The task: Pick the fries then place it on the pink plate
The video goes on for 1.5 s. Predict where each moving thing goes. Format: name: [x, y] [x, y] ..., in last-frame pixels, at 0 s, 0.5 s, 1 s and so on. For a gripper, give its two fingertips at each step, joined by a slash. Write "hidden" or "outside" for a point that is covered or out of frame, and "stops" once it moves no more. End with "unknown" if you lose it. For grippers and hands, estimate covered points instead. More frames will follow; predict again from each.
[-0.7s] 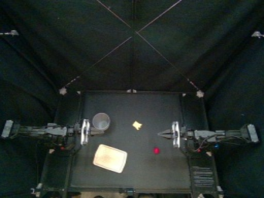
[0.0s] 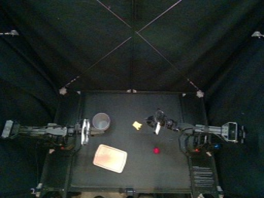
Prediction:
right gripper: [144, 121]/[144, 119] [137, 125]/[137, 124] [139, 127]/[135, 124] [140, 129]/[134, 124]

